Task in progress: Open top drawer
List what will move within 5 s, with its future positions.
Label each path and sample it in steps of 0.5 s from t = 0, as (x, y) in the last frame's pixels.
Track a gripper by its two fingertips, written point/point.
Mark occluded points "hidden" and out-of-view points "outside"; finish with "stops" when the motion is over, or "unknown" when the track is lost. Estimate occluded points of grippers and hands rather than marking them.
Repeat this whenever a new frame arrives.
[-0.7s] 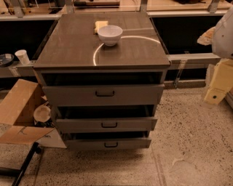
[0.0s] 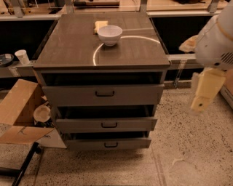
robot gripper with yellow fingers: (179, 48)/(194, 114) (133, 65)/(153, 131) (119, 73)/(140, 136) (123, 77)/(141, 134) (129, 84)/(144, 130) (129, 84)/(143, 126) (129, 83)/(142, 123) (130, 81)/(141, 120) (131, 80)/(139, 116) (131, 81)/(137, 112) (132, 86)/(134, 106)

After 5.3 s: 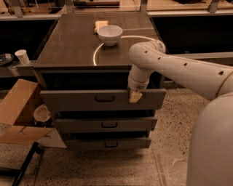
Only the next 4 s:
gray drawer with black handle: (104, 91) (103, 99) (103, 99) (103, 99) (103, 99) (103, 100) (103, 101) (103, 107) (102, 112)
robot gripper with yellow fingers: (132, 89)/(133, 102) (133, 100)/(133, 108) (133, 100)/(134, 109) (132, 99)/(134, 110) (129, 94)/(134, 114) (129, 92)/(140, 128) (132, 104)/(145, 139) (136, 111)/(147, 141) (139, 119)/(150, 143)

